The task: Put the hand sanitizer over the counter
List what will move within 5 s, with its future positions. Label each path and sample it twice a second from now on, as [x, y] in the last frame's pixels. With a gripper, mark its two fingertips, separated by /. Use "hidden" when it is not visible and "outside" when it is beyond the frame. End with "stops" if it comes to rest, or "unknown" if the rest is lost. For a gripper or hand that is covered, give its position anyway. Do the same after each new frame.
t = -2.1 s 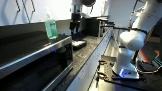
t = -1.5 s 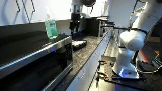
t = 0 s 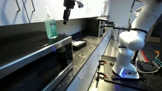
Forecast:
green hand sanitizer bottle: [51, 26] [51, 26] [51, 26] [51, 26] [52, 26] [54, 25] [55, 25] [60, 25] [68, 24] [73, 28] [76, 33]
gripper: [66, 21]/[65, 24] [60, 20]/[59, 23] [56, 22]/[56, 24] [54, 24]/[55, 25] [53, 27]/[55, 28] [52, 29]/[54, 30] [56, 27]/[57, 28] [63, 26]/[63, 27] [72, 26]/[71, 26] [78, 29]/[76, 30] [81, 35]/[79, 35]

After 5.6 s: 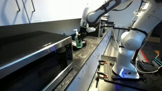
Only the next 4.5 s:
green hand sanitizer bottle: [78, 40] [79, 44] [77, 45] [77, 44] [76, 46] [75, 48] stops
gripper: [81, 42]/[80, 42] [82, 45]/[81, 46] [80, 46]/[79, 47] [80, 45]/[78, 46] [77, 46]/[76, 48] [77, 49]/[75, 50] [77, 50]/[75, 51] [77, 49]/[74, 51] [78, 51]/[73, 53] [81, 54]/[76, 57]

